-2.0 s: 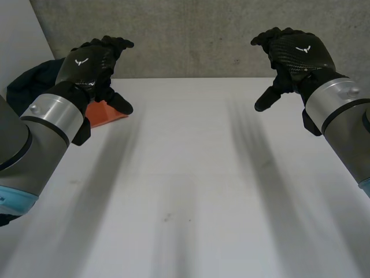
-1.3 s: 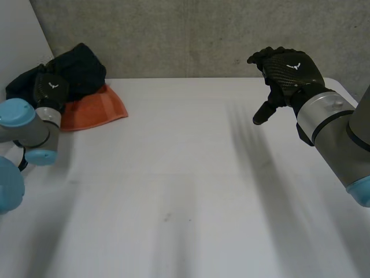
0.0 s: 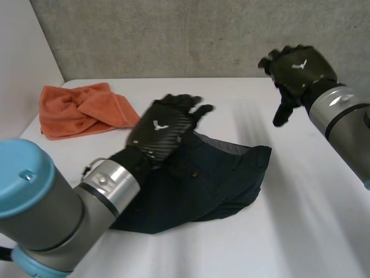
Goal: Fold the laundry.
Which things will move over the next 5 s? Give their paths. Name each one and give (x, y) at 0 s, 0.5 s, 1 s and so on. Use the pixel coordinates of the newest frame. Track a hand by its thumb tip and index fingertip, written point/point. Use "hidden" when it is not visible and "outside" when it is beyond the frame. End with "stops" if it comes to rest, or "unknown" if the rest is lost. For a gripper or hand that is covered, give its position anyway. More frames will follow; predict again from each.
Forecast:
dark navy shorts: (173, 181) (173, 181) (175, 180) (189, 184) (204, 188) (198, 170) (162, 119) (159, 142) (177, 148) (189, 162) (195, 140)
left robot hand: (183, 173)/(211, 108) (112, 213)/(125, 154) (99, 214)/(104, 169) (103, 205)/(108, 170) (107, 196)/(112, 170) (110, 137)/(116, 122) (113, 3)/(119, 0) (146, 49)/(157, 20) (145, 58)/(156, 28) (145, 70)/(158, 38) (138, 53)/(148, 30)
right robot hand: (277, 123)/(260, 65) (269, 184)/(234, 142) (275, 177)/(262, 159) (256, 176)/(242, 154) (238, 176)/(222, 148) (234, 134)/(220, 103) (250, 31)/(246, 0) (235, 180)/(210, 143) (246, 206)/(225, 181) (258, 175)/(235, 134) (261, 129)/(240, 92)

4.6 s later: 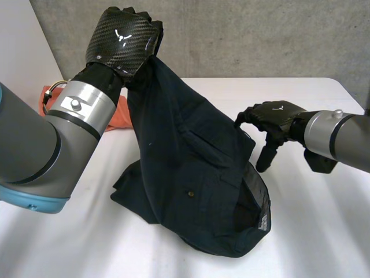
dark navy shorts: (191, 165) (196, 134) (202, 103) (207, 72) (208, 126) (211, 148) (212, 164) (209, 156) (211, 144) (203, 110) (201, 108)
left robot hand: (146, 72)/(158, 41) (136, 48)/(145, 27) (126, 24)/(132, 14) (116, 0)/(119, 0) (124, 87)/(131, 64) (133, 121)/(142, 97) (140, 148)/(150, 123) (134, 141)/(145, 116) (121, 108)/(129, 83) (125, 83)/(132, 61) (134, 107)/(141, 87)
right robot hand: (260, 169)/(236, 125) (261, 119)/(241, 83) (262, 70)/(246, 42) (263, 20)/(251, 0) (257, 119)/(245, 96) (263, 185)/(246, 147) (272, 226)/(253, 181) (290, 165)/(278, 138) (300, 113)/(286, 85) (283, 84)/(270, 60) (264, 109)/(253, 89)

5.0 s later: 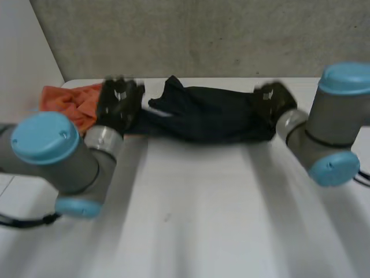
dark navy shorts: (202, 113) (212, 146) (220, 167) (223, 152) (220, 151) (220, 154) (222, 160) (224, 165) (224, 166) (223, 165) (220, 161)
left robot hand: (135, 116)/(142, 96) (154, 133)/(162, 114) (169, 139)/(177, 115) (170, 112)/(180, 65) (162, 139)/(174, 83) (163, 144)/(175, 84) (171, 131)/(182, 71) (186, 151)/(195, 99) (198, 166)/(213, 118) (196, 144)/(221, 88) (195, 146)/(221, 91)
right robot hand: (263, 119)/(252, 98) (276, 153)/(265, 131) (283, 167)/(272, 143) (274, 118)/(266, 90) (288, 157)/(279, 123) (271, 166)/(258, 135) (244, 149)/(223, 113) (238, 157)/(218, 119) (260, 177)/(250, 136) (266, 175)/(260, 130) (251, 176)/(246, 135)

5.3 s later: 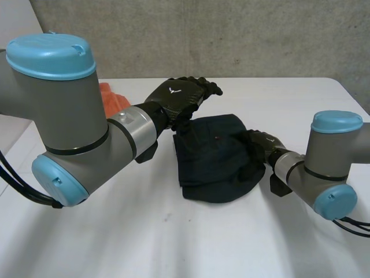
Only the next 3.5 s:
dark navy shorts: (219, 159) (261, 141) (304, 123) (330, 114) (331, 117) stops
orange towel: (86, 111) (86, 111) (86, 111) (86, 111) (86, 111) (86, 111) (88, 109) (92, 106)
left robot hand: (195, 148)/(221, 93) (190, 152)/(215, 99) (186, 157)/(208, 104) (163, 148)/(183, 98) (113, 121)/(127, 74) (80, 111)/(91, 72) (83, 112)/(91, 86) (92, 98)/(99, 78)
right robot hand: (243, 177)/(238, 137) (285, 158)/(284, 121) (327, 139)/(331, 105) (330, 133)/(330, 98) (272, 148)/(257, 103) (243, 177)/(219, 126) (261, 204)/(237, 152) (276, 199)/(253, 145)

